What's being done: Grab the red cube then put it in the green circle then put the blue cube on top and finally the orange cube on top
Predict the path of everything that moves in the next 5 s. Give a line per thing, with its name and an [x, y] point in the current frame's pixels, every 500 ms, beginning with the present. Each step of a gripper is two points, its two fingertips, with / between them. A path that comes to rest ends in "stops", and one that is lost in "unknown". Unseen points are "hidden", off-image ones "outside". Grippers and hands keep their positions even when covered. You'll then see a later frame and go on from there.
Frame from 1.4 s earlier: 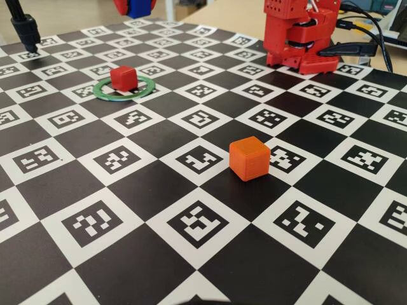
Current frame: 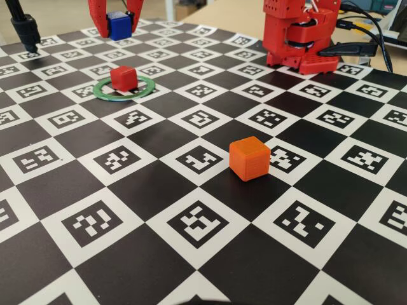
blue cube: [119, 26] [118, 28] [116, 31] [116, 34] [121, 43] [124, 50] [123, 52] [124, 54] [125, 55] [125, 59] [123, 60]
red robot gripper: [106, 36]/[132, 31] [104, 38]/[131, 33] [102, 41]/[130, 35] [102, 45]/[130, 39] [108, 55]/[134, 48] [111, 61]/[136, 52] [110, 64]/[136, 54] [112, 65]/[136, 56] [113, 67]/[137, 58] [113, 71]/[137, 62] [108, 76]/[137, 65]

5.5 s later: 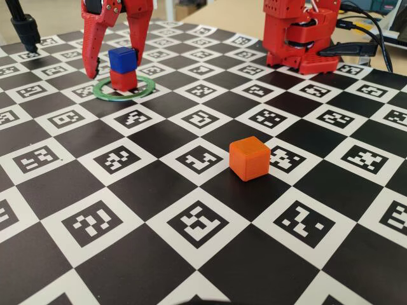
red robot gripper: [92, 78]/[137, 65] [92, 78]/[137, 65] [100, 60]/[144, 48] [86, 7]/[144, 10] [148, 11]/[205, 16] [191, 40]/[248, 40] [205, 105]/[263, 91] [212, 157]/[269, 132] [209, 177]/[265, 147] [206, 178]/[268, 152] [202, 179]/[270, 157]

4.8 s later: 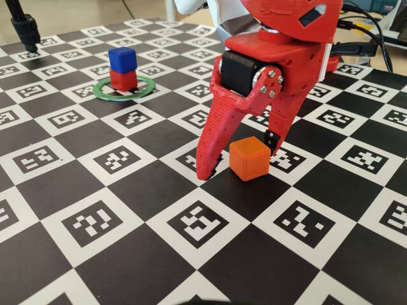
orange cube: [249, 158] [249, 158] [249, 158] [251, 156] [252, 152] [224, 108] [195, 64] [153, 23] [112, 2] [107, 4] [116, 13]
red robot gripper: [203, 179]/[270, 156] [200, 179]/[270, 159] [196, 179]/[270, 162] [218, 176]/[270, 162] [233, 171]/[270, 160] [207, 127]/[240, 115] [182, 82]/[210, 71] [140, 37]/[166, 29] [96, 10]/[126, 8] [92, 15]/[121, 11] [102, 26]/[129, 20]

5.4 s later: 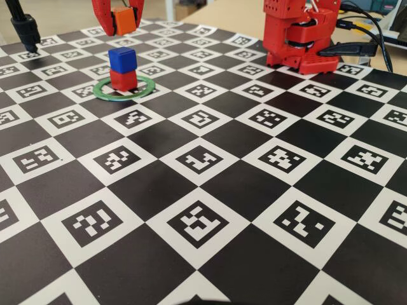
orange cube: [123, 20] [121, 27] [120, 30] [120, 36] stops
red robot gripper: [111, 35]/[136, 27] [108, 41]/[134, 34] [107, 44]/[132, 37] [107, 50]/[134, 42] [108, 51]/[134, 43] [108, 52]/[135, 44] [106, 53]/[136, 45] [95, 56]/[137, 46] [82, 37]/[139, 34] [79, 11]/[141, 15] [158, 2]/[195, 10]

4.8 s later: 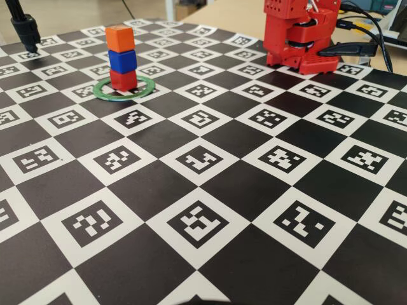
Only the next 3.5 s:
red robot gripper: outside [171, 10]/[198, 15] [219, 45]/[216, 44] [239, 74]/[235, 74] [241, 82]/[237, 81] [249, 81]/[244, 81] stops

